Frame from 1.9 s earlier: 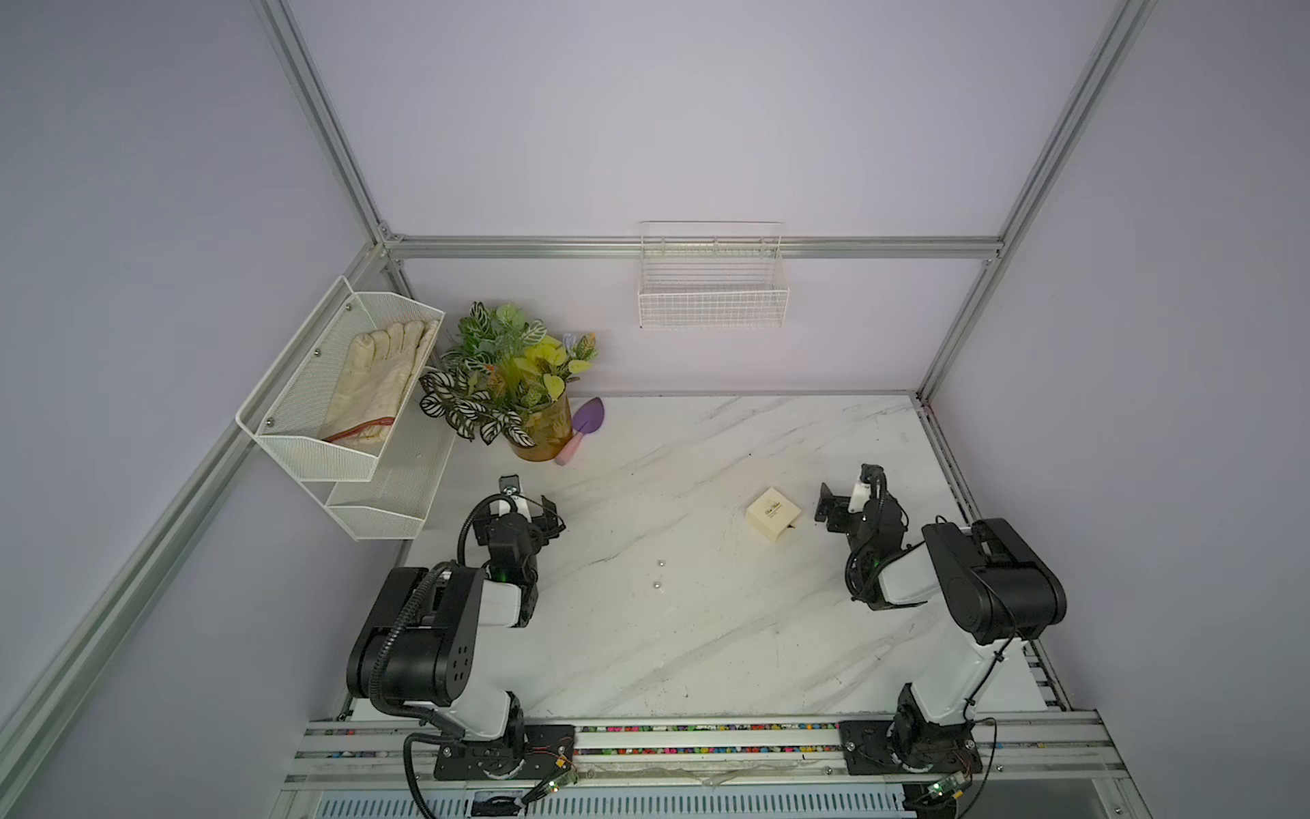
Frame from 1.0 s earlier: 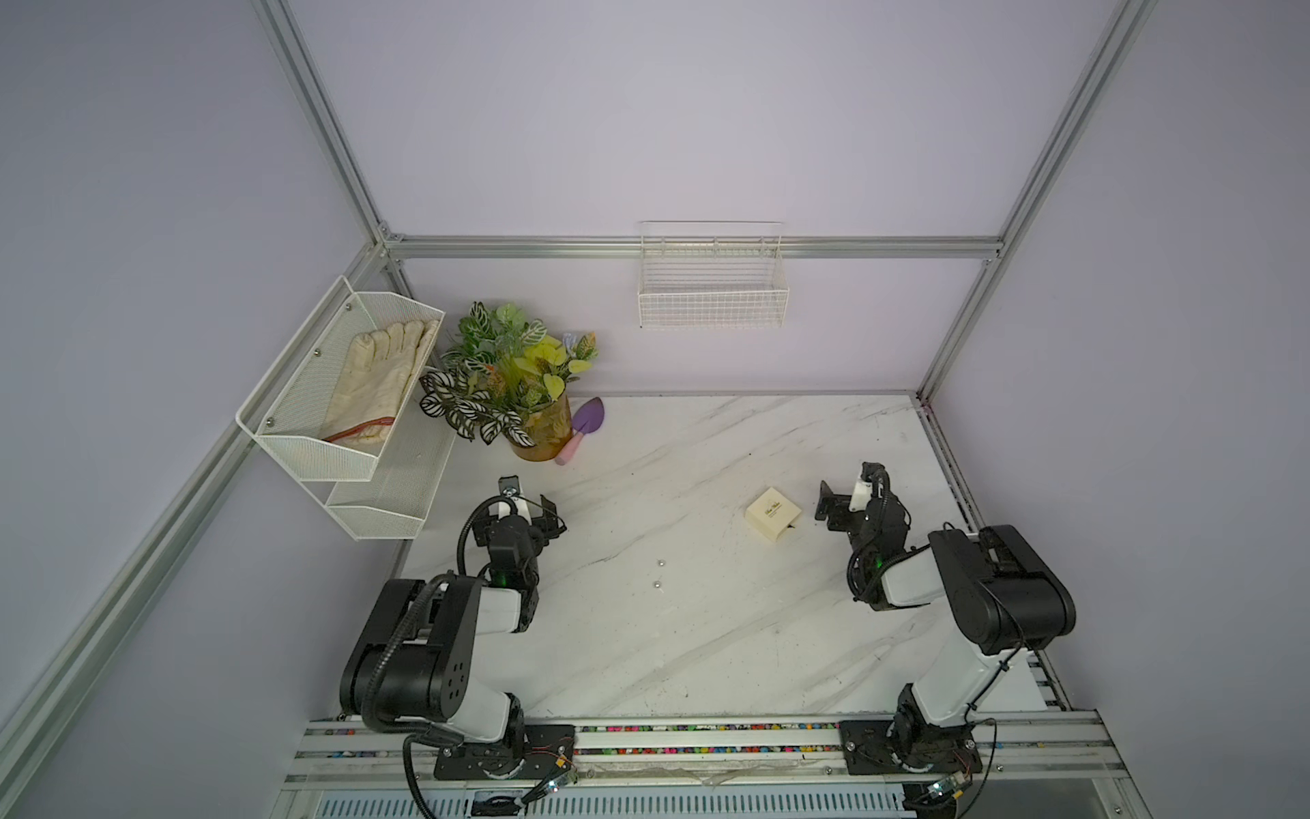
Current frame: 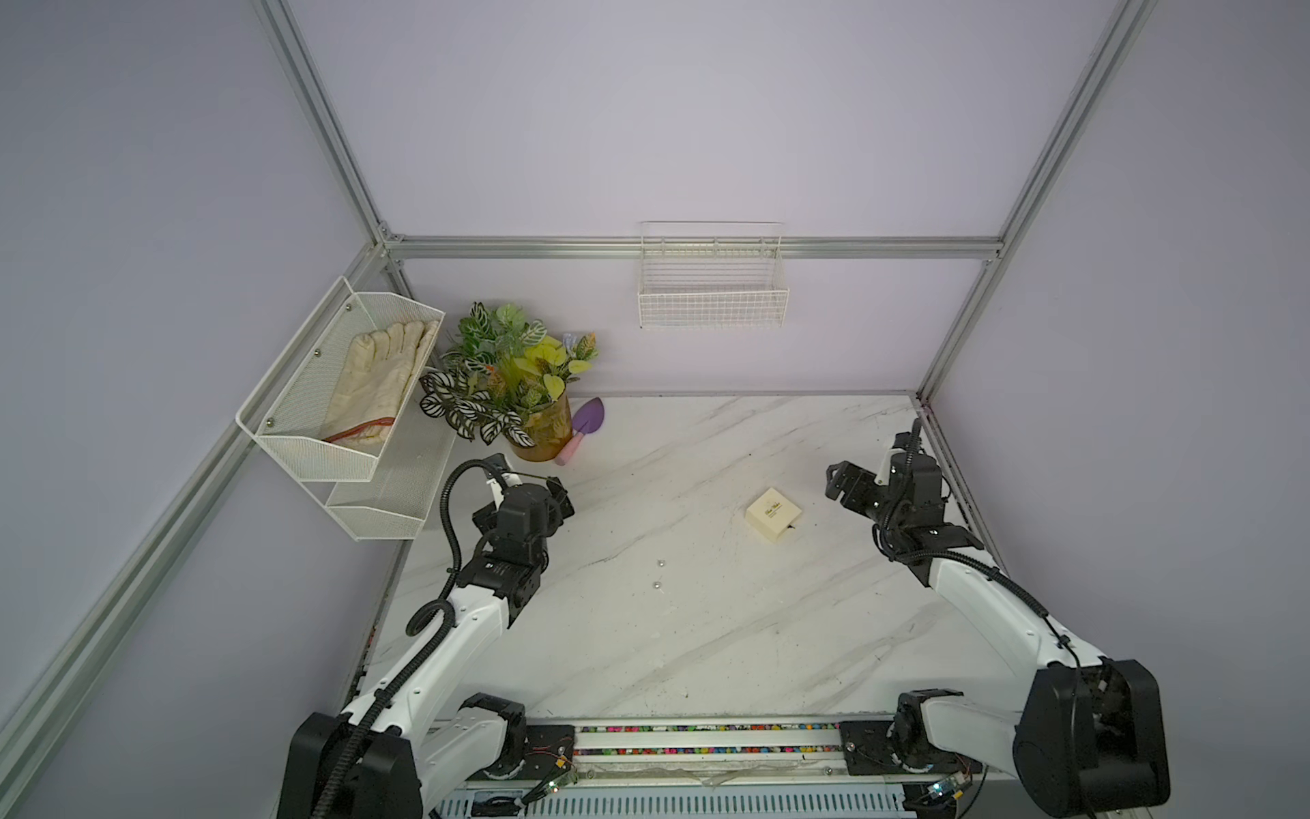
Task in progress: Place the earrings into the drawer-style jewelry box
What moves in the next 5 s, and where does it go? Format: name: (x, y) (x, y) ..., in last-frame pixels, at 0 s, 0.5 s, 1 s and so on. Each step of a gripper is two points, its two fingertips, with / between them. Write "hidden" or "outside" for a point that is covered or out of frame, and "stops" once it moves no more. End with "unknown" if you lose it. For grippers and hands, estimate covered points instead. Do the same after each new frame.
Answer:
cream drawer-style jewelry box: (772, 514) (772, 514) (767, 516) (741, 520) (691, 523) (682, 524) (676, 523) (668, 520) stops
robot's left gripper: (499, 502)/(551, 481) (555, 503)/(605, 491) (560, 510)/(607, 494) (573, 511)/(620, 499) (584, 516)/(629, 505) (598, 515)/(642, 505) (599, 515)/(642, 505) (598, 515)/(640, 504) (625, 505)/(653, 502) (634, 511)/(653, 508) (638, 510)/(654, 508)
robot's right gripper: (830, 469)/(870, 487) (794, 507)/(823, 521) (778, 506)/(799, 516) (743, 504)/(759, 510) (693, 508)/(709, 515) (687, 520)/(708, 529) (678, 526)/(698, 534) (663, 527)/(678, 535) (689, 528)/(700, 532) stops

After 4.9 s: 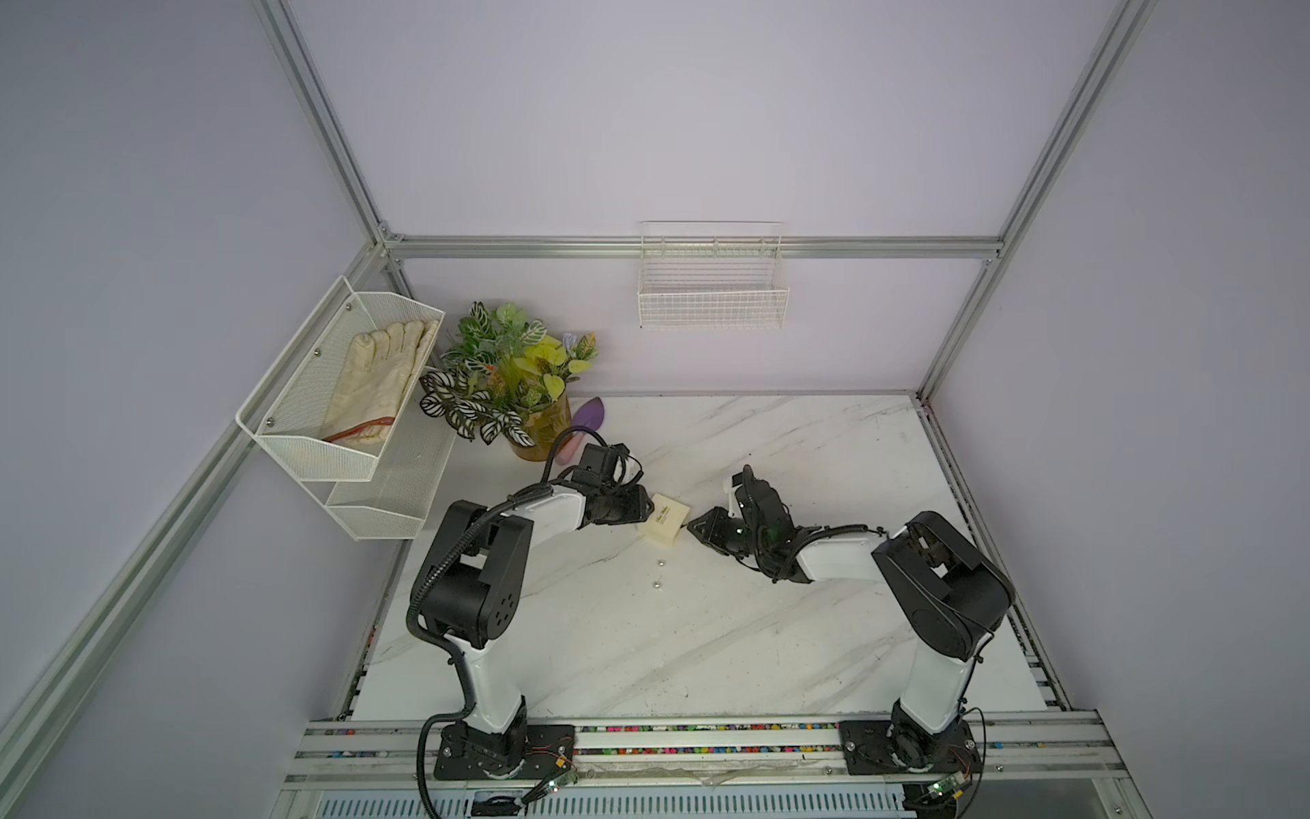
robot's right gripper: (687, 527)/(694, 531) (684, 526)/(689, 530) (681, 523)/(686, 527) (686, 526)/(691, 530) (684, 528)/(689, 531) (681, 527)/(686, 531) (683, 528)/(683, 528) (693, 531)/(694, 531) (707, 537)/(708, 538) stops

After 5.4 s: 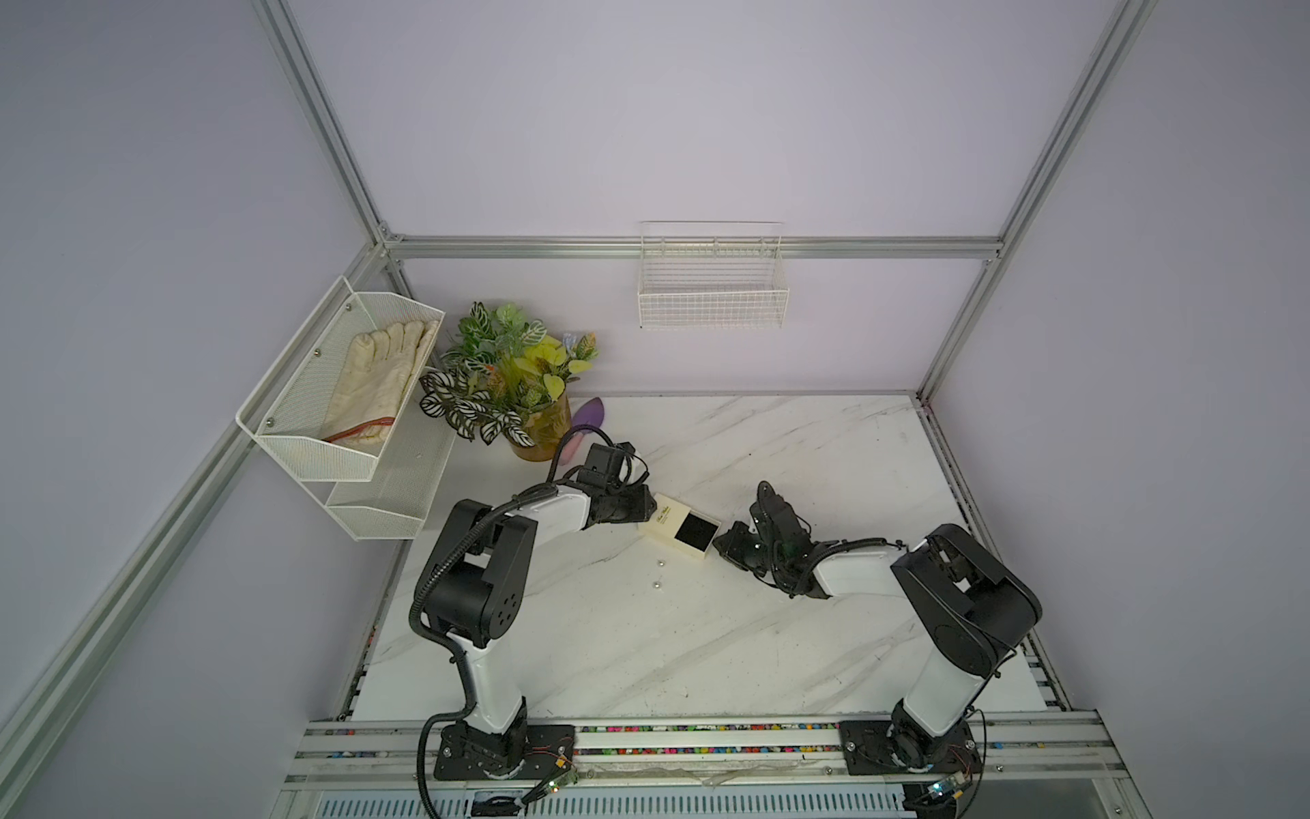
robot's left gripper: (642, 508)/(655, 507) (641, 508)/(656, 507) (627, 497)/(660, 494) (584, 486)/(622, 478) (543, 504)/(580, 487) (509, 524)/(543, 499) stops
robot's right gripper: (715, 542)/(718, 544) (723, 533)/(736, 540) (687, 554)/(709, 545) (655, 588)/(673, 573) (643, 573)/(659, 563) (646, 577)/(662, 566) (644, 590)/(659, 578) stops

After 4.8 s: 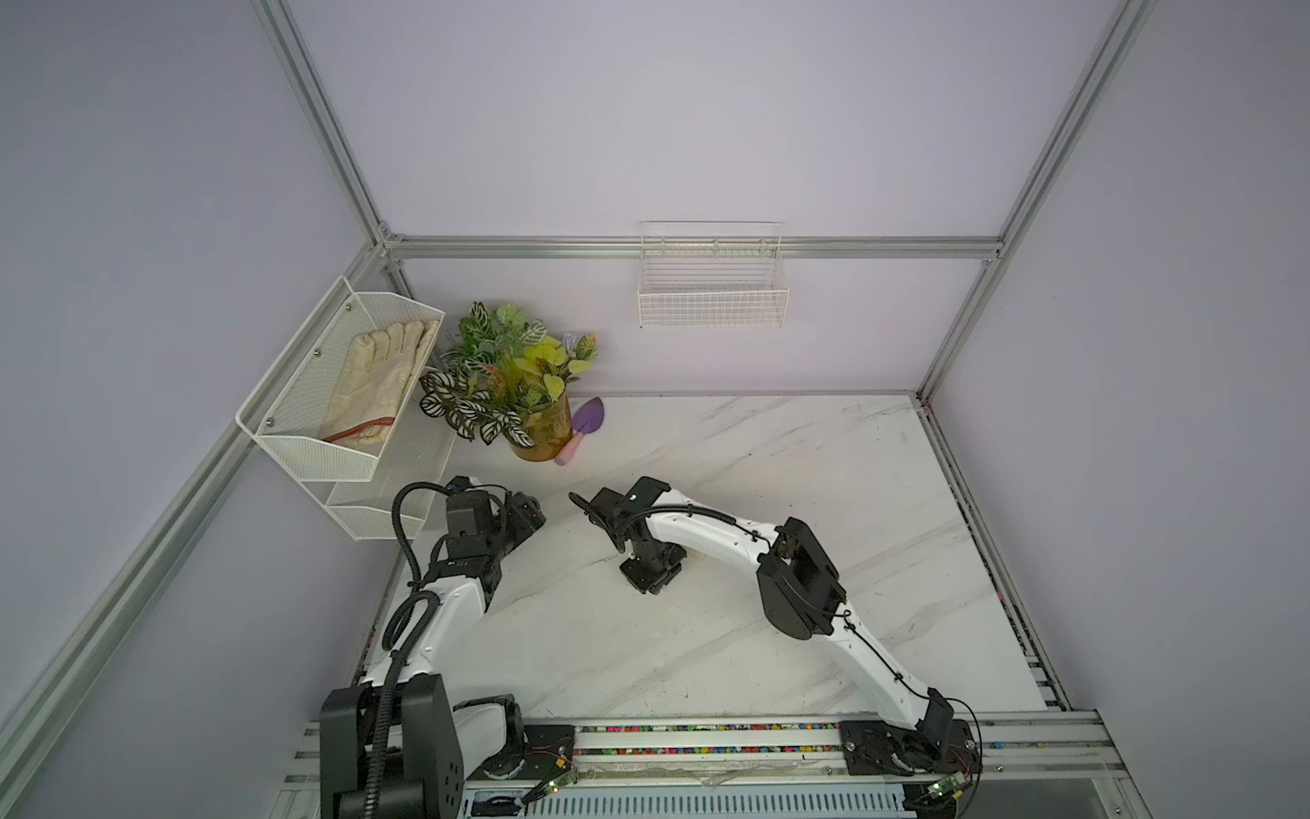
robot's left gripper: (504, 528)/(535, 502) (504, 528)/(535, 501) (505, 529)/(535, 502) (506, 529)/(537, 502) (529, 528)/(561, 505) (591, 510)/(626, 501) (623, 502)/(653, 499) (638, 511)/(655, 510) stops
robot's right gripper: (653, 594)/(663, 585) (653, 594)/(663, 585) (654, 594)/(660, 588) (654, 593)/(660, 588) (662, 581)/(668, 577) (687, 545)/(693, 542) (690, 523)/(696, 522) stops

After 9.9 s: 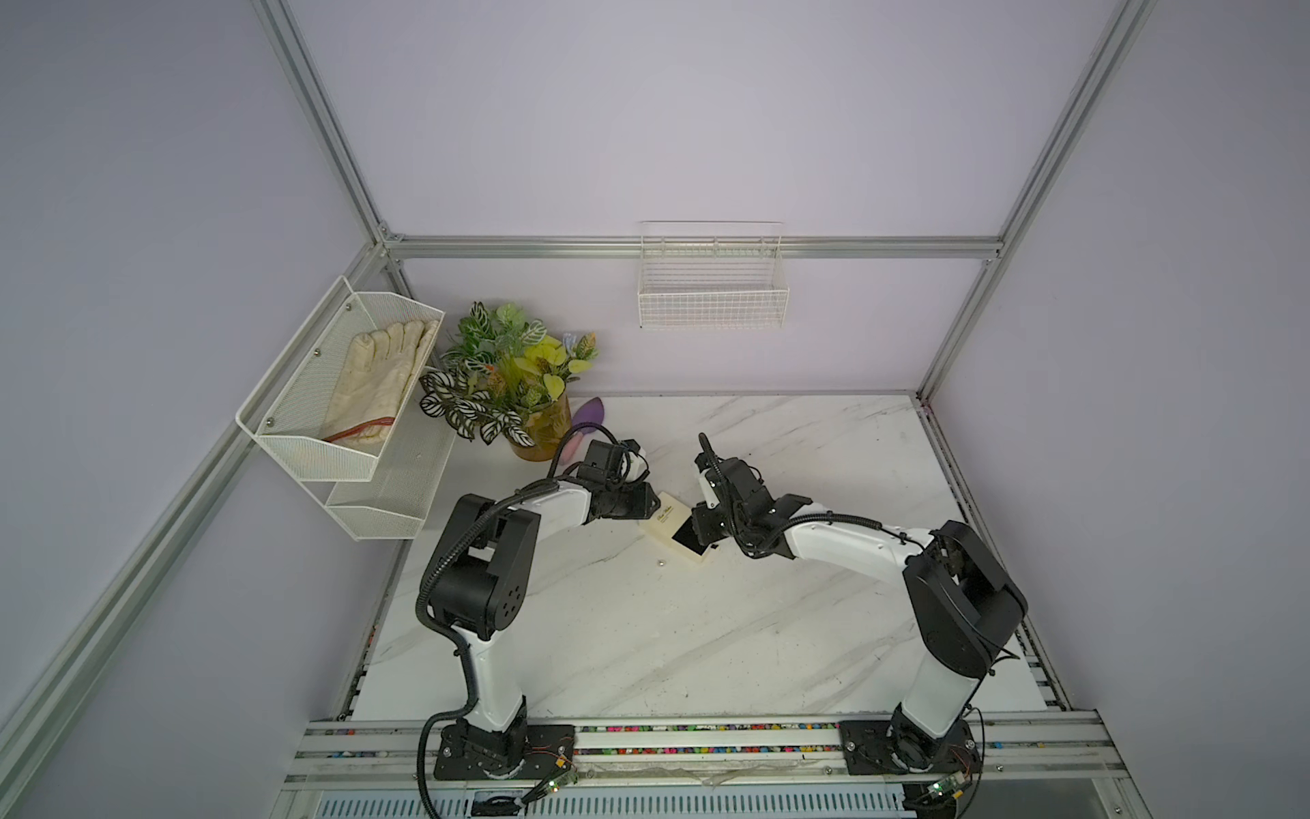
robot's left gripper: (648, 506)/(660, 505) (650, 506)/(663, 506) (647, 488)/(667, 487) (560, 499)/(583, 489) (566, 497)/(587, 487) stops
robot's right gripper: (692, 518)/(699, 516) (668, 554)/(676, 548) (670, 555)/(680, 549) (652, 555)/(667, 547) (652, 561)/(666, 553) (654, 563)/(667, 557) (655, 564)/(666, 558) (656, 566)/(665, 561) (656, 566)/(665, 561) (659, 567)/(666, 563) (680, 581)/(686, 577)

